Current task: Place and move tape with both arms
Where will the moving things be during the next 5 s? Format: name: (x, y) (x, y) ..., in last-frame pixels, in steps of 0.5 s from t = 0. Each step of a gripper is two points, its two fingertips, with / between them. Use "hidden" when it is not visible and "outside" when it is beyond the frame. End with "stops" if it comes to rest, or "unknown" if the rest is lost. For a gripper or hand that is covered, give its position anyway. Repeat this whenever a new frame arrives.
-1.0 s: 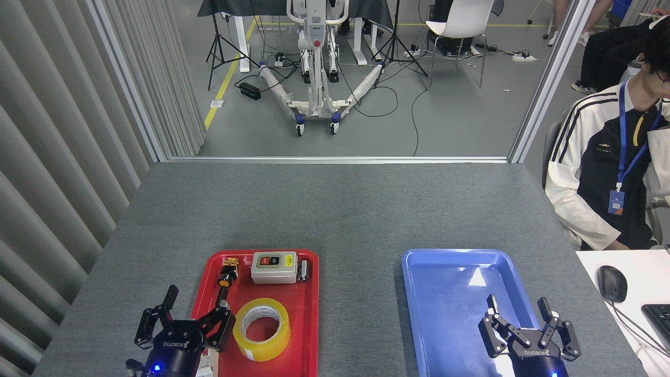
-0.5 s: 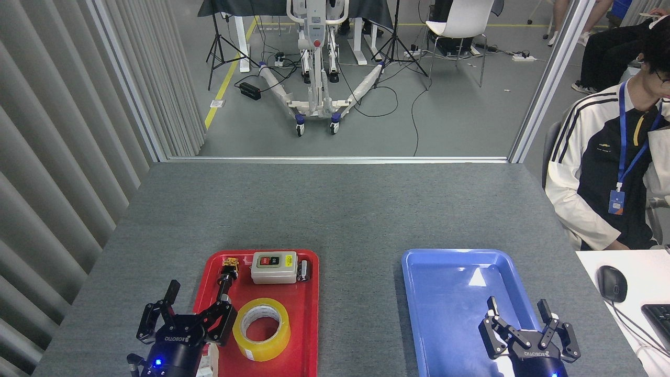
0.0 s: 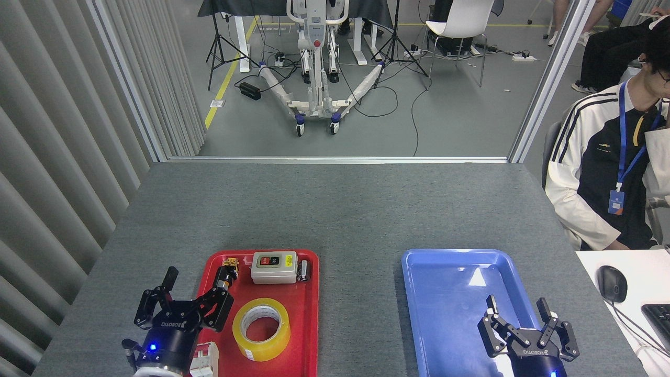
yellow tape roll: (262, 329) (262, 329) (262, 329) (262, 329) (312, 297) (348, 304) (363, 314) (377, 327) (385, 331) (404, 319) (469, 280)
robot's left gripper: (179, 265)/(223, 266) (235, 277)/(269, 296) (228, 297)/(257, 318) (249, 315)/(249, 315) (302, 284)/(302, 284) (344, 298)/(344, 298) (354, 304)/(354, 304) (369, 317)/(369, 317) (361, 317)/(371, 329) (288, 269)/(301, 275) (237, 281)/(278, 292)
robot's right gripper: (536, 298)/(490, 297) (536, 298)/(490, 296) (536, 296)/(490, 295) (534, 299)/(488, 298) (534, 298)/(487, 298) (510, 297)/(472, 320) (441, 323)/(416, 366) (379, 339)/(364, 371) (369, 353)/(367, 357) (384, 339)/(384, 339) (446, 291)/(446, 291)

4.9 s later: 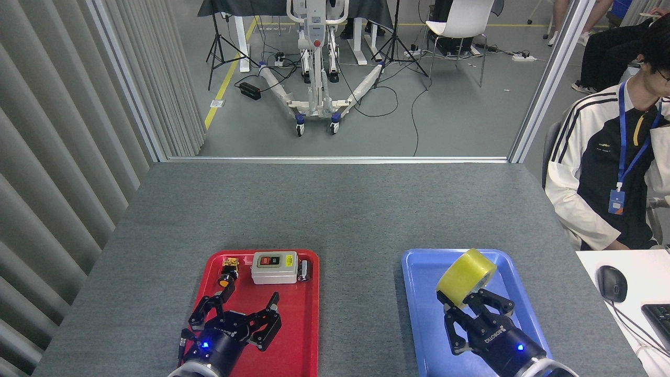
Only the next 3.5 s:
yellow tape roll: (467, 279) (483, 303) (485, 330) (474, 336) stops
robot's left gripper: (239, 283)/(279, 293) (229, 272)/(272, 282) (230, 269)/(272, 279) (230, 266)/(273, 275) (227, 265)/(270, 274) (224, 271)/(267, 279) (213, 269)/(256, 275) (206, 274)/(249, 278)
robot's right gripper: (441, 292)/(441, 292) (462, 319)/(460, 319) (496, 318)/(454, 323) (536, 268)/(489, 267) (542, 281)/(494, 279) stops

